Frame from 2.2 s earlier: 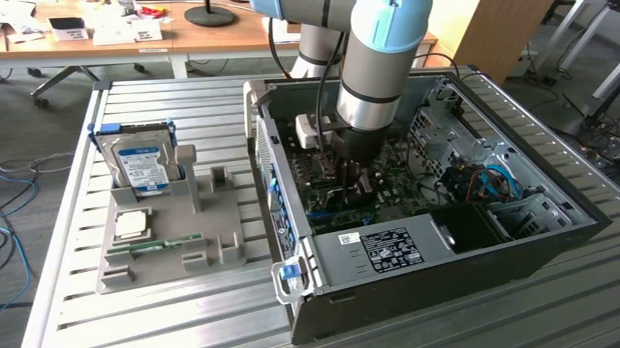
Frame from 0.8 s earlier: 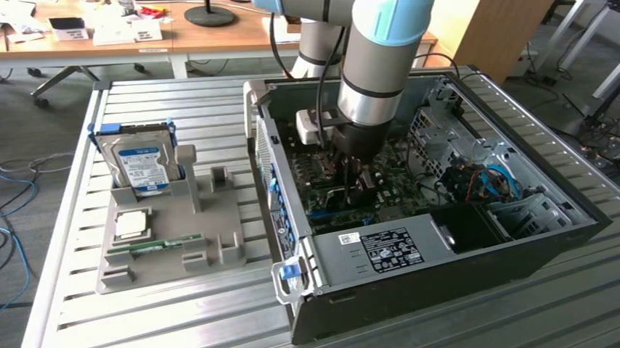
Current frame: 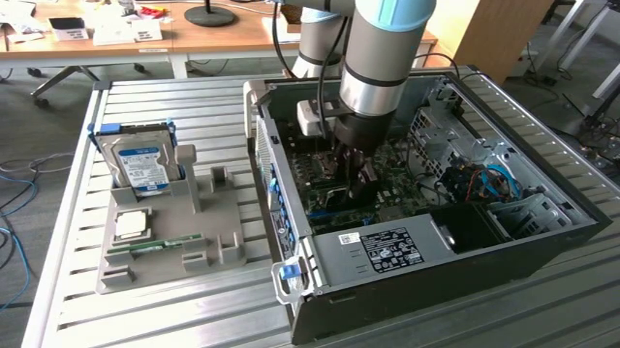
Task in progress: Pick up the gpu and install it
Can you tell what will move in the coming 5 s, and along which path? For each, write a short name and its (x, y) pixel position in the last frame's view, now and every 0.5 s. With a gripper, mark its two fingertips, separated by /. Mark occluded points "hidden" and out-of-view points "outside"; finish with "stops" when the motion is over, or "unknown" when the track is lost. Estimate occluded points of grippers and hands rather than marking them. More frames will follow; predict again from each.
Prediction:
gripper: (341, 180)/(350, 202) (341, 177)/(350, 199) (342, 175)/(351, 197) (342, 172)/(352, 194) (343, 170)/(352, 192) (343, 168)/(353, 190) (344, 164)/(354, 187) (345, 162)/(355, 184) stops

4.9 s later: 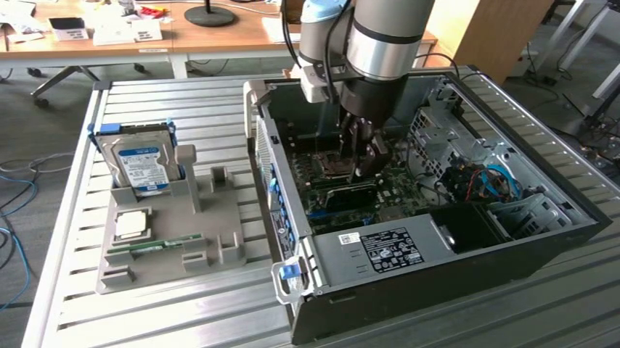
gripper: (345, 159)/(356, 182) (345, 159)/(355, 181) (345, 158)/(355, 180) (345, 158)/(355, 180) (345, 158)/(355, 180) (345, 160)/(354, 179) (347, 165)/(352, 175) (349, 170)/(350, 170) stops

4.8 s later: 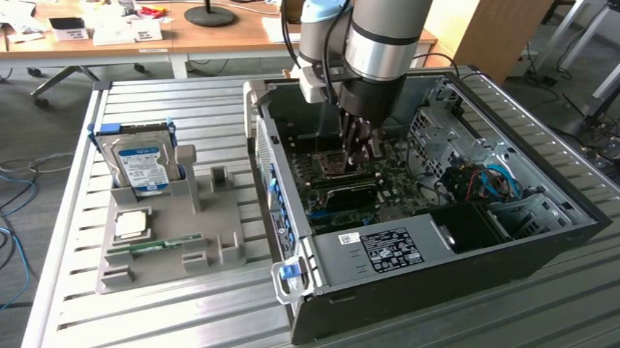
gripper: (348, 170)/(349, 170) (348, 173)/(348, 173) (347, 176)/(347, 176) (346, 176)/(347, 176) (345, 175)/(345, 175) (344, 178)/(344, 179) stops

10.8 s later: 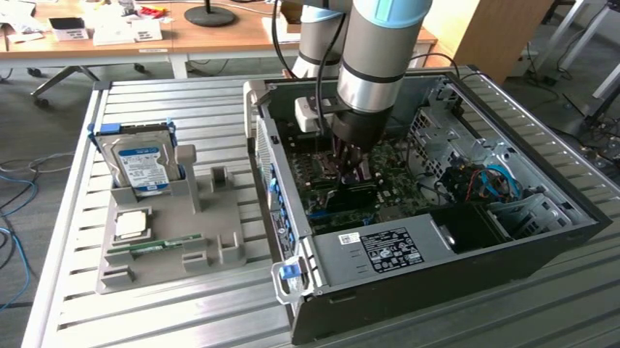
gripper: (342, 188)/(342, 188) (342, 188)/(342, 188) (342, 188)/(342, 188) (342, 186)/(342, 187) (343, 183)/(343, 183) (344, 178)/(344, 179) (346, 173)/(346, 174) (347, 169)/(347, 169) (348, 165)/(348, 166) (349, 162)/(349, 163) (349, 159)/(349, 160)

